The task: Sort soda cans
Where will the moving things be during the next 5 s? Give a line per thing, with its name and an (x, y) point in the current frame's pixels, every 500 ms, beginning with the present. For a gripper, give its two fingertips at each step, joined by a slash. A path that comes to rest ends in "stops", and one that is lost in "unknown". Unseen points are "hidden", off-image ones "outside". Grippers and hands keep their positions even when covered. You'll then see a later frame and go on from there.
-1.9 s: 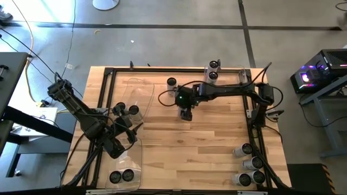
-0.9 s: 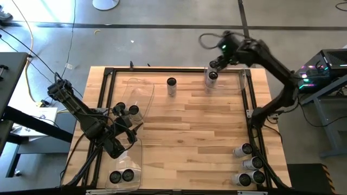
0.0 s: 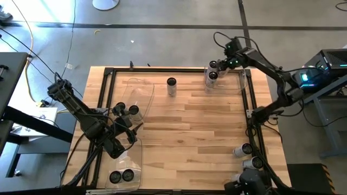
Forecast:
robot's right gripper: (221, 66)/(228, 65) (217, 69)/(225, 66) (216, 69)/(225, 66) (216, 54)/(225, 50) (179, 89)/(181, 77) (171, 87)/(173, 77) (169, 88)/(170, 78) (169, 87)/(171, 77) (168, 87)/(170, 77) (170, 85)/(173, 76) (170, 86)/(173, 78)

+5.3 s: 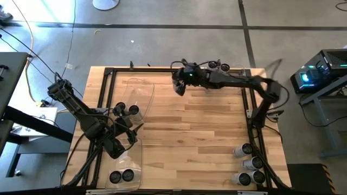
silver soda can: (177, 82) (216, 81) (222, 81) stops
robot's left gripper: (137, 112)/(143, 123) (137, 112)/(143, 123) (137, 111)/(143, 122) (137, 111)/(143, 122) (137, 112)/(143, 123) (137, 112)/(143, 123) (146, 117)/(150, 129) (176, 134)/(175, 146) (181, 133)/(180, 146) stops
robot's right gripper: (173, 82)/(176, 75) (219, 66)/(228, 61) (219, 75)/(227, 72) (218, 80)/(225, 77) (216, 77)/(227, 73) (215, 77)/(225, 71) (204, 110)/(205, 97) (214, 133)/(217, 118) (238, 144)/(248, 134) (241, 149)/(251, 140) (241, 154)/(251, 146)

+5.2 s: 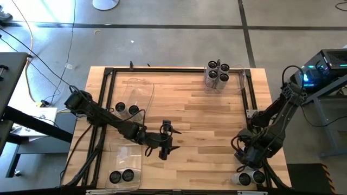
robot's left gripper: (181, 133)/(180, 146) (181, 133)/(180, 146) (182, 132)/(181, 145) (166, 121)/(167, 132) (152, 120)/(154, 131) (155, 122)/(157, 132) (168, 123)/(171, 135) (180, 129)/(181, 141) (176, 121)/(178, 132) (167, 122)/(168, 133) (176, 129)/(177, 141)
robot's right gripper: (242, 154)/(252, 146) (242, 158)/(251, 149) (224, 146)/(229, 139) (200, 140)/(203, 132) (184, 145)/(185, 134) (178, 138)/(179, 125) (198, 139)/(201, 126) (189, 143)/(191, 132) (186, 150)/(189, 139) (187, 147)/(191, 136) (188, 140)/(195, 130)

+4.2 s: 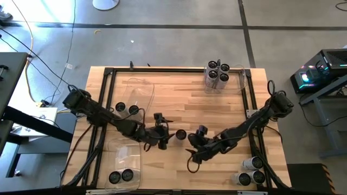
silver soda can: (181, 136) (181, 136) (180, 136) (180, 136) (180, 135) (178, 134) (176, 133) (163, 131) (143, 138) (122, 145) (123, 153)
robot's left gripper: (173, 122)/(175, 133) (169, 128)/(170, 140) (179, 130)/(179, 142) (179, 127)/(180, 139) (180, 128)/(180, 140) (180, 127)/(180, 140) (179, 129)/(179, 138) (160, 125)/(162, 136) (122, 142)/(121, 154) (121, 140)/(121, 149) (121, 150)/(120, 160)
robot's right gripper: (185, 148)/(188, 137) (189, 142)/(194, 132) (188, 139)/(195, 129) (188, 139)/(194, 129) (182, 141)/(186, 131) (177, 141)/(181, 130) (184, 145)/(189, 134) (186, 144)/(192, 134) (184, 140)/(189, 130) (182, 138)/(188, 128) (178, 134)/(183, 124)

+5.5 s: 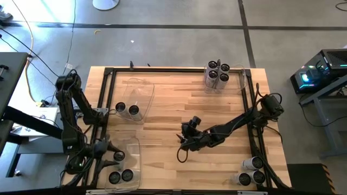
silver soda can: (123, 157) (124, 162) (121, 164) stops
robot's left gripper: (121, 153)/(119, 163) (121, 159)/(118, 169) (119, 160)/(115, 172) (120, 159)/(116, 172) (121, 156)/(118, 169) (119, 153)/(114, 169) (127, 129)/(127, 145) (151, 119)/(151, 136) (160, 120)/(162, 135) stops
robot's right gripper: (176, 134)/(181, 124) (176, 131)/(181, 122) (175, 129)/(181, 120) (175, 130)/(181, 120) (175, 130)/(180, 120) (175, 130)/(180, 120) (176, 133)/(180, 121) (217, 144)/(226, 135) (247, 152)/(258, 145) (248, 161)/(259, 156) (248, 163)/(260, 159)

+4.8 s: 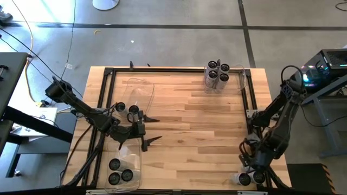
silver soda can: (252, 164) hidden hidden hidden hidden hidden hidden (181, 142) stops
robot's left gripper: (160, 121)/(162, 136) (160, 121)/(162, 136) (160, 121)/(162, 135) (160, 121)/(162, 135) (155, 121)/(157, 134) (152, 122)/(155, 136) (152, 122)/(155, 136) (157, 127)/(158, 142) (171, 132)/(171, 146) (171, 126)/(172, 140) (176, 130)/(175, 145)
robot's right gripper: (249, 161)/(260, 157) (250, 167)/(261, 162) (249, 166)/(257, 161) (217, 150)/(222, 143) (188, 147)/(192, 139) (180, 148)/(184, 137) (176, 148)/(179, 135) (186, 151)/(189, 136) (188, 155)/(191, 142) (182, 159)/(185, 146) (192, 159)/(197, 146)

